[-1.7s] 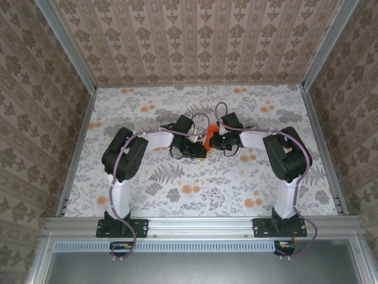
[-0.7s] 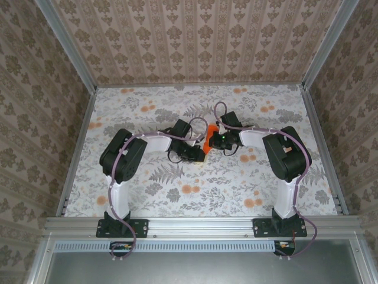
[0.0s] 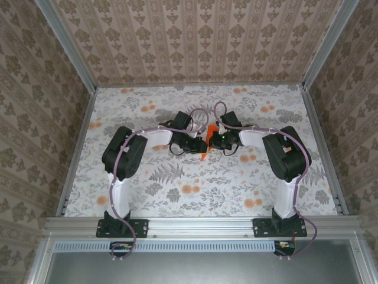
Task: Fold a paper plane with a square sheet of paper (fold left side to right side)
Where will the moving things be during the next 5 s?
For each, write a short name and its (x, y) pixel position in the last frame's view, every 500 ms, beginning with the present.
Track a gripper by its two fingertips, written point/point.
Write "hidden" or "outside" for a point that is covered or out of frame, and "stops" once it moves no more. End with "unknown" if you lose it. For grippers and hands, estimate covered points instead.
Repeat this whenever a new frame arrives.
robot's left gripper: (206, 152)/(207, 152) (205, 155)/(207, 155) (205, 156)/(205, 156) (205, 156)/(205, 156) (205, 156)/(205, 156) (205, 156)/(205, 156) (205, 156)/(205, 156) (205, 156)/(205, 156) (205, 156)/(205, 156) (202, 156)/(205, 156) (184, 141)/(191, 140)
robot's right gripper: (210, 146)/(210, 146) (210, 145)/(210, 145) (210, 145)/(210, 145) (211, 145)/(211, 145) (214, 142)/(214, 142) (219, 138)/(219, 138) (221, 135)/(221, 135) (224, 130)/(224, 130) (232, 122)/(232, 122) (237, 122)/(239, 124) (219, 129)/(230, 134)

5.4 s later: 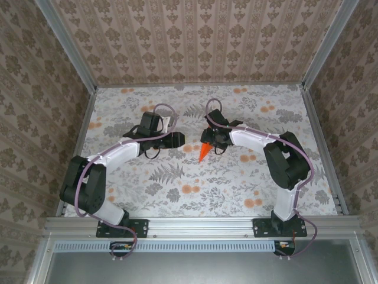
orange paper plane: (211, 139) (208, 140) (205, 147) (203, 152) (209, 152) (210, 151) (210, 149) (209, 147) (214, 131) stops
robot's left gripper: (175, 141)/(184, 141) (169, 140)/(178, 139) (161, 137)/(172, 136) (159, 137)/(170, 135) (156, 136)/(168, 133) (150, 135)/(165, 131) stops
robot's right gripper: (205, 139)/(216, 143) (210, 142)/(211, 142) (199, 143)/(199, 143) (212, 155)/(212, 155) (220, 154)/(225, 155) (209, 157)/(218, 157) (209, 161)/(215, 161) (210, 158)/(210, 158) (215, 138)/(215, 138) (217, 138)/(218, 138) (217, 139)/(219, 139)

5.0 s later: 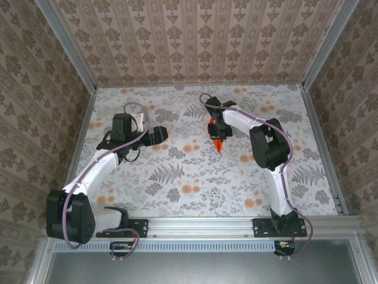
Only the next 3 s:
robot's left gripper: (151, 136)/(166, 133) (151, 132)/(166, 129) (141, 128)/(158, 123) (111, 132)/(132, 127) (107, 140)/(128, 137) (113, 136)/(134, 136) (116, 132)/(136, 132)
robot's right gripper: (217, 139)/(219, 139) (217, 138)/(221, 138) (226, 130)/(238, 129) (255, 131)/(278, 134) (260, 135)/(281, 138) (255, 132)/(276, 134) (255, 131)/(275, 132)

